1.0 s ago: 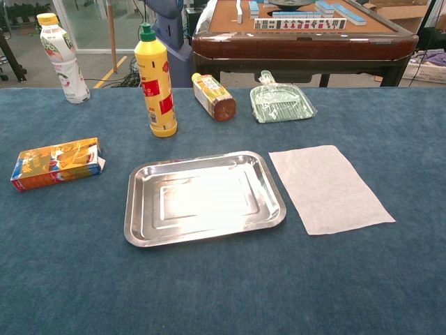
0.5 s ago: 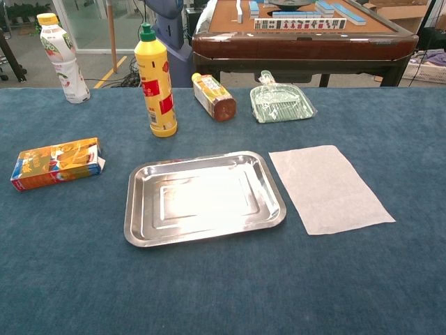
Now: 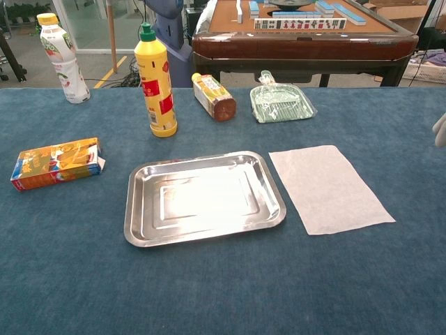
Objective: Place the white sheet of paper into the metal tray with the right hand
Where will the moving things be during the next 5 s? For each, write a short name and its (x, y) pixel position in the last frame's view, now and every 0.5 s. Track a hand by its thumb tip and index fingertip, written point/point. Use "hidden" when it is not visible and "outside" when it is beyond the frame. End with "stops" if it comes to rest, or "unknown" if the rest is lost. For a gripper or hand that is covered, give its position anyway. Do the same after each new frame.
white sheet of paper: (326, 188) (326, 188) (326, 188) (326, 188) (326, 187) (323, 184) (315, 174) (311, 170) (311, 167) (318, 147) (298, 129)
right robot hand: (445, 179)/(439, 145) (404, 216)/(384, 186) (383, 223)/(364, 195) (377, 225)/(358, 198) (377, 225)/(359, 198) (373, 219)/(354, 195) (362, 198)/(349, 188) (356, 186)/(344, 175) (354, 167)/(344, 165) (351, 135)/(344, 133) (314, 101)/(308, 99)

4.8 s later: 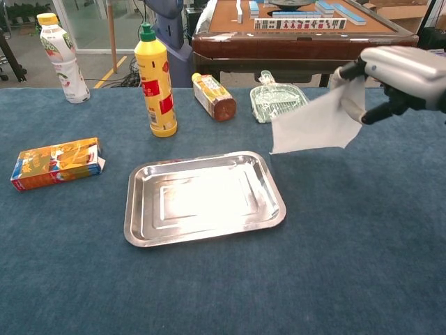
white sheet of paper: (323, 121) (260, 142) (237, 166) (235, 182) (235, 190) (235, 195) (229, 194) (218, 193) (209, 195) (206, 196) (206, 198)
right robot hand: (342, 100)/(337, 97) (271, 102)/(264, 101) (254, 116)/(246, 116) (271, 139)/(263, 139) (284, 157)/(270, 140) (287, 163)/(265, 126) (275, 158)/(253, 117) (260, 154)/(240, 115) (254, 161)/(232, 120) (256, 163)/(234, 118) (262, 157)/(243, 107)

